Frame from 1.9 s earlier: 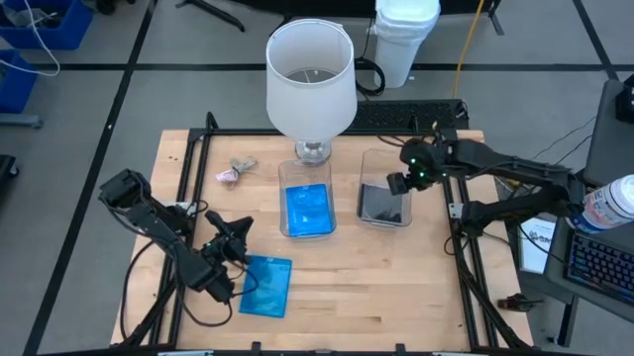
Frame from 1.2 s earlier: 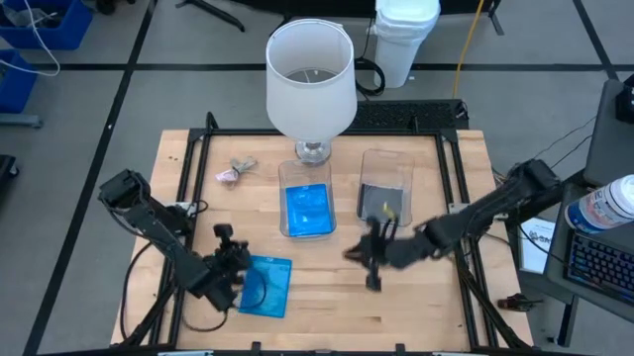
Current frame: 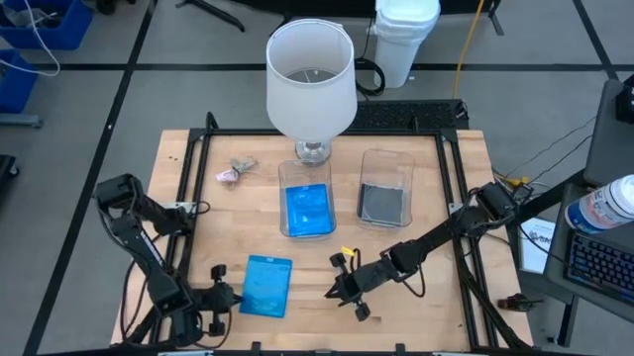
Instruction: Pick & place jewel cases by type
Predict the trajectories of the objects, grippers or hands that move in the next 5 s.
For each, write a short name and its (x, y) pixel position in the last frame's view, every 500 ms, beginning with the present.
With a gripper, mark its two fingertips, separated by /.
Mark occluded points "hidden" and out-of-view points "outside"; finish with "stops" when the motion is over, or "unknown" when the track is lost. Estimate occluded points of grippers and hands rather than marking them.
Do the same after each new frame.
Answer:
blue foil-wrapped case: (266, 286) (267, 286) (279, 285) (294, 283) (294, 283) (294, 283) (291, 286) (289, 292) (296, 282) stops
robot's left gripper: (244, 300)/(244, 300) (238, 284)/(238, 284) (256, 288)/(256, 289) (259, 292)/(259, 293) (260, 290)/(260, 290) (259, 286)/(259, 286) (270, 284)/(270, 285) (273, 285)/(273, 285) (280, 289)/(281, 290) stops
robot's right gripper: (324, 297)/(324, 297) (325, 294)/(325, 294) (325, 282)/(325, 282) (330, 271)/(330, 271) (335, 276)/(335, 276) (328, 281)/(328, 281) (315, 285)/(315, 285) (306, 293)/(306, 293) (301, 286)/(301, 286) (300, 287)/(300, 287) (313, 300)/(312, 297)

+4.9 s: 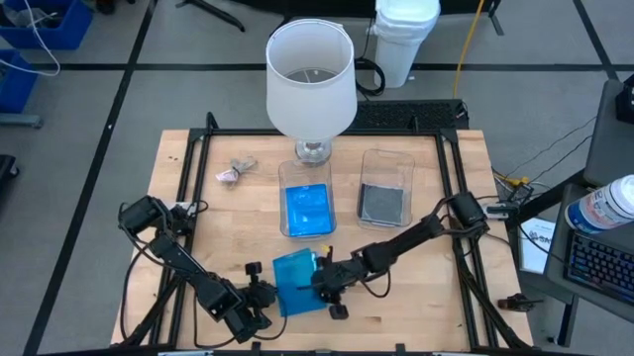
blue foil-wrapped case: (300, 282) (300, 282) (300, 286) stops
robot's left gripper: (279, 289)/(279, 291) (279, 289)/(279, 291) (279, 289)/(279, 291) (278, 289)/(278, 292) (283, 315)/(283, 318) (283, 315)/(283, 317) (280, 324)/(274, 335) (281, 321)/(274, 336) (286, 315)/(280, 329) (290, 303)/(285, 316) (292, 294)/(288, 307)
robot's right gripper: (312, 301)/(311, 298) (310, 304)/(309, 300) (311, 309)/(309, 304) (313, 301)/(312, 294) (319, 272)/(319, 269) (322, 267)/(322, 267) (326, 270)/(326, 270) (324, 264)/(324, 264) (326, 259)/(326, 259) (323, 270)/(323, 270) (325, 275)/(325, 275)

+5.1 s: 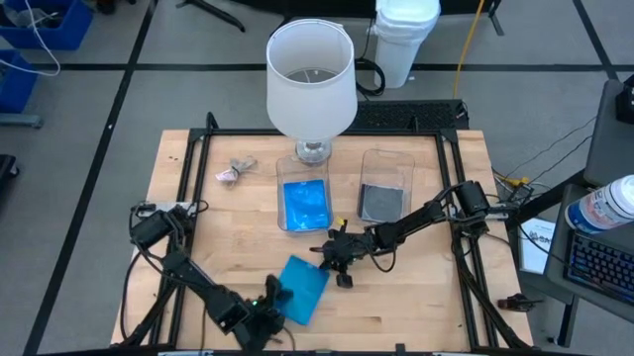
blue foil-wrapped case: (300, 290) (291, 299) (284, 305) (283, 296) (291, 282) (294, 284) (294, 285) (297, 279) (300, 273) stops
robot's left gripper: (293, 289)/(289, 301) (293, 287)/(290, 294) (270, 298)/(270, 299) (271, 294)/(271, 294) (286, 270)/(286, 270) (290, 278)/(290, 278) (288, 278)/(288, 278) (290, 275)/(290, 275) (296, 263)/(296, 263) (293, 269)/(292, 269) (277, 292)/(276, 293)
robot's right gripper: (326, 277)/(326, 277) (325, 281)/(325, 281) (317, 285)/(317, 285) (319, 269)/(319, 269) (349, 244)/(348, 241) (335, 269)/(330, 263) (328, 269)/(325, 264) (329, 271)/(326, 267) (331, 280)/(327, 275) (329, 278)/(328, 276) (328, 276)/(327, 274)

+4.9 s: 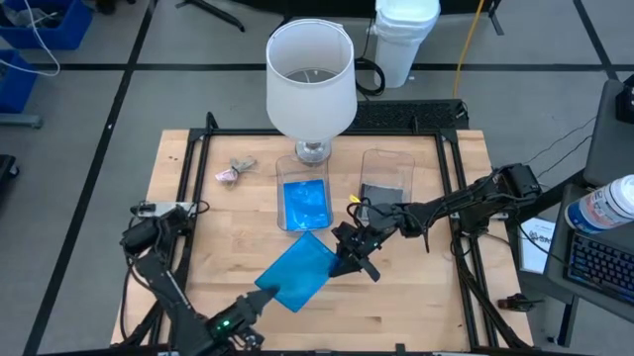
blue foil-wrapped case: (299, 272) (302, 273) (306, 271) (311, 270) (313, 268) (313, 265) (312, 263) (311, 260) (312, 260) (316, 262) (320, 263)
robot's left gripper: (280, 288)/(279, 288) (253, 301)/(258, 315) (275, 285)/(276, 307) (314, 271)/(313, 293) (326, 263)/(324, 284) (330, 264)/(329, 276) (327, 267)/(326, 271) (324, 267)/(323, 271) (321, 275)/(320, 278) (326, 276)/(326, 280) (327, 274)/(327, 278)
robot's right gripper: (328, 276)/(327, 274) (330, 277)/(329, 275) (331, 271)/(331, 269) (342, 270)/(341, 267) (340, 265)/(340, 262) (339, 260)/(338, 257) (337, 261)/(337, 256) (343, 263)/(342, 249) (359, 277)/(357, 259) (359, 284)/(358, 266) (350, 271)/(350, 263)

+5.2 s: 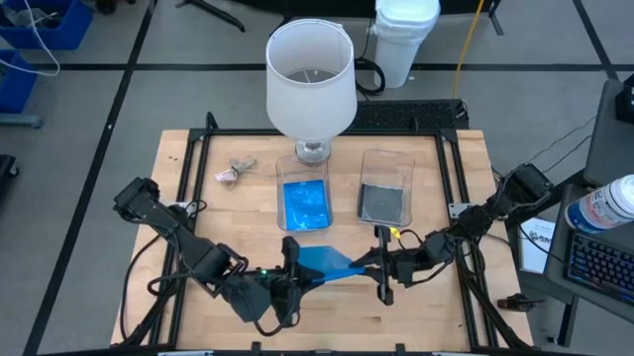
blue foil-wrapped case: (322, 264) (330, 262) (330, 255) (320, 233) (308, 203) (303, 194) (302, 198) stops
robot's left gripper: (327, 275)/(326, 279) (302, 285)/(297, 303) (282, 311)/(278, 319) (276, 323)/(276, 323) (274, 317)/(273, 319) (272, 317)/(270, 319) (272, 319)/(272, 319) (276, 314)/(275, 316) (277, 312)/(277, 314) (280, 308)/(279, 311) (286, 302)/(285, 304)
robot's right gripper: (350, 271)/(350, 269) (352, 262)/(352, 260) (355, 267)/(354, 264) (329, 232)/(329, 230) (313, 179)/(314, 179) (311, 175)/(311, 175) (309, 182)/(310, 182) (310, 183)/(311, 183) (309, 186)/(312, 183) (309, 189)/(312, 180) (311, 185)/(314, 174)

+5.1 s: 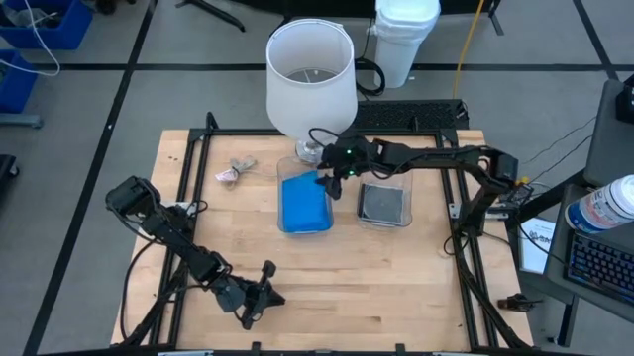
robot's left gripper: (287, 302)/(286, 304) (296, 287)/(296, 290) (309, 269)/(309, 269) (287, 212)/(287, 212) (242, 204)/(242, 204) (243, 201)/(243, 201) (244, 203)/(244, 203) (247, 219)/(247, 219) stops
robot's right gripper: (312, 180)/(316, 168) (329, 196)/(327, 185) (340, 238)/(340, 237) (359, 230)/(359, 230) (386, 223)/(386, 223) (391, 209)/(391, 209) (396, 212)/(396, 212) stops

